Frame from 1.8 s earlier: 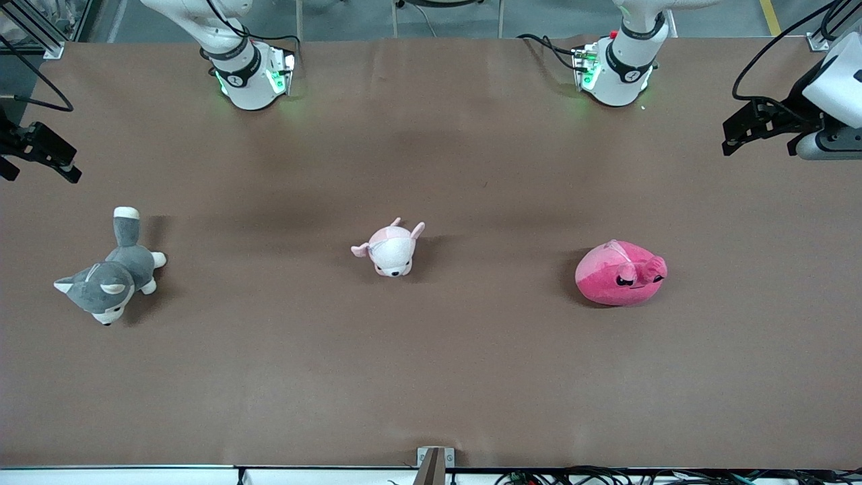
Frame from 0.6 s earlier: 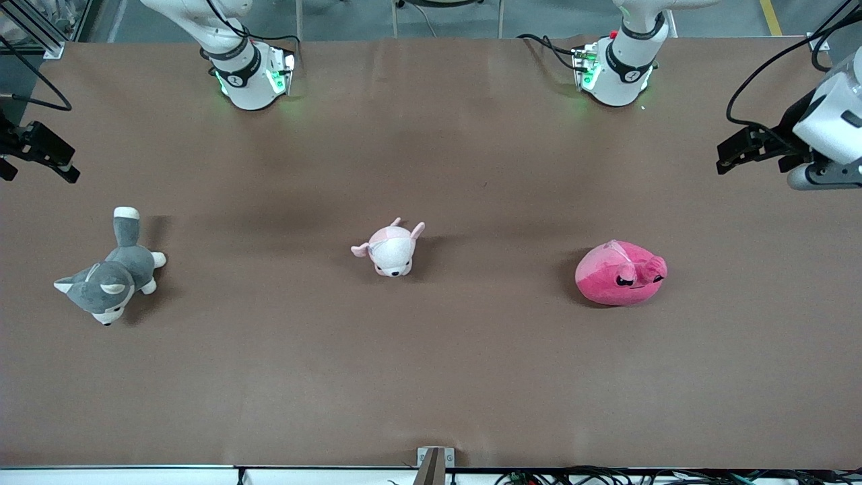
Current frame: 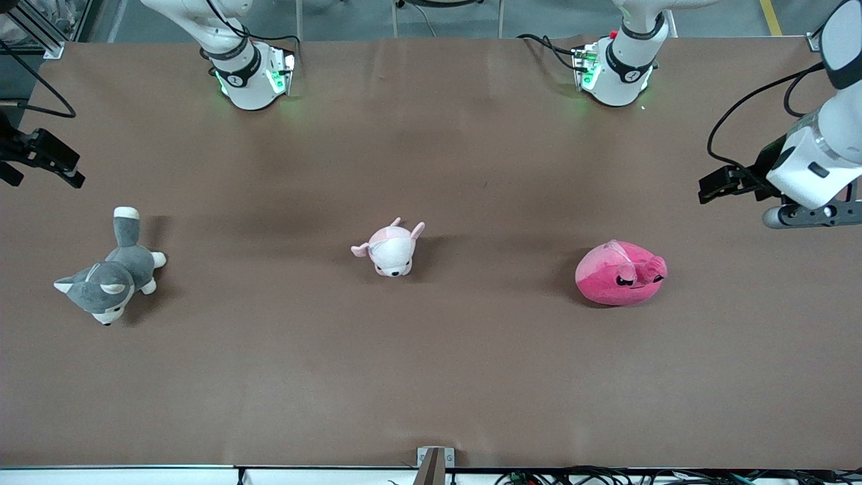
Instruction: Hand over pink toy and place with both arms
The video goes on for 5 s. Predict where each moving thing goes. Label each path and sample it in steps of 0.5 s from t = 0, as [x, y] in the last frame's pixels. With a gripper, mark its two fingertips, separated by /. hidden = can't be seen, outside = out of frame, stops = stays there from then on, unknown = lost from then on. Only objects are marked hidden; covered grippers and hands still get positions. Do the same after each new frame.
bright pink round plush toy: [620, 273] [620, 273] [620, 273] [620, 273] [620, 273] [614, 269] [601, 256] [561, 224] [482, 190] [428, 188] [389, 196]
robot's left gripper: [703, 199]/[755, 196] [679, 220]/[726, 217] [661, 239]/[699, 235] [657, 267]/[686, 262] [654, 271]/[675, 268] [656, 272]/[658, 271] [630, 253]/[632, 252] [581, 217]/[583, 216] [513, 171]/[515, 170] [446, 163]/[448, 162] [398, 186]/[401, 184]
robot's right gripper: [22, 182]/[79, 184] [39, 189]/[94, 190] [74, 180]/[123, 179] [158, 174]/[188, 169] [216, 169]/[237, 171] [267, 153]/[288, 155] [278, 159]/[295, 161] [290, 167]/[307, 169] [308, 178]/[327, 179] stops

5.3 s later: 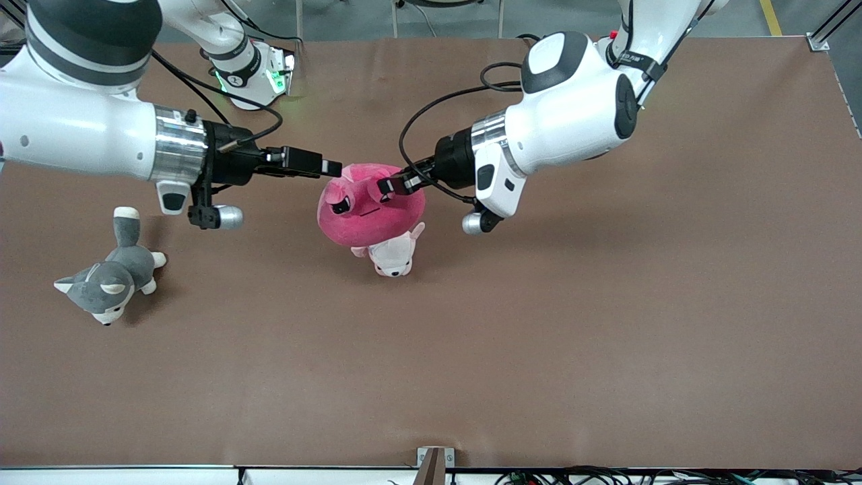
bright pink round plush toy: [370, 205] [370, 204] [369, 201] [368, 199] [366, 197] [353, 207] [334, 222] [303, 235] [241, 256] [242, 261] [243, 264]
robot's left gripper: [379, 187]/[382, 186] [375, 186]/[377, 185] [374, 185]/[376, 184] [373, 185]/[375, 184] [369, 182]/[372, 181] [368, 184]/[373, 180] [366, 187]/[376, 182] [365, 196]/[395, 180] [427, 229]/[462, 212] [516, 256]/[557, 240] [599, 255]/[647, 241]
robot's right gripper: [321, 172]/[341, 170] [318, 182]/[340, 181] [322, 186]/[345, 184] [320, 191]/[344, 188] [325, 192]/[342, 189] [333, 192]/[336, 191] [327, 196]/[330, 195] [282, 213]/[284, 213] [219, 246]/[221, 246] [211, 257]/[212, 256] [214, 257]/[216, 257]

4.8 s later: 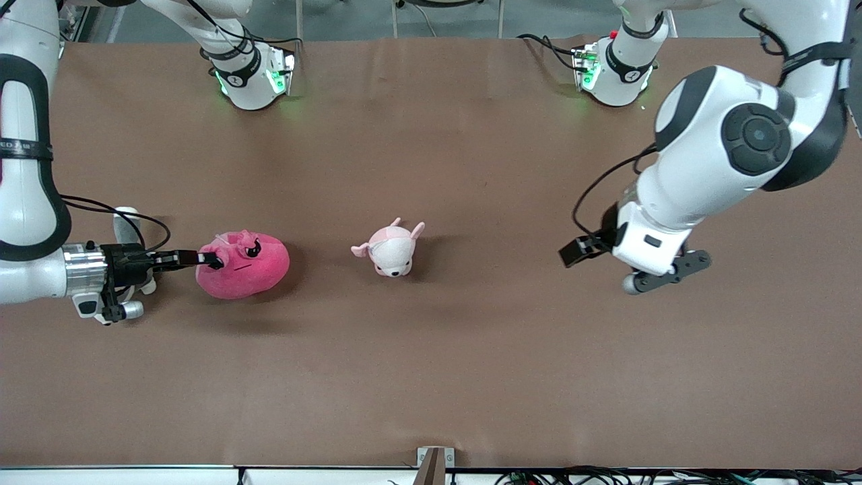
robot's left gripper: [567, 262]/[610, 246] [647, 240]/[699, 229] [729, 190]/[790, 184] [723, 153]/[782, 148] [701, 144]/[758, 142] [720, 150]/[777, 147] [727, 153]/[784, 150] [727, 153]/[785, 150] [739, 157]/[799, 152] stops
robot's right gripper: [214, 257]/[215, 257] [216, 258]/[218, 258] [210, 259]/[217, 259] [168, 254]/[188, 252] [92, 238]/[131, 237] [15, 215]/[74, 218] outside/[45, 220] outside/[37, 211] outside/[54, 189] [2, 180]/[59, 185] [6, 180]/[62, 185]

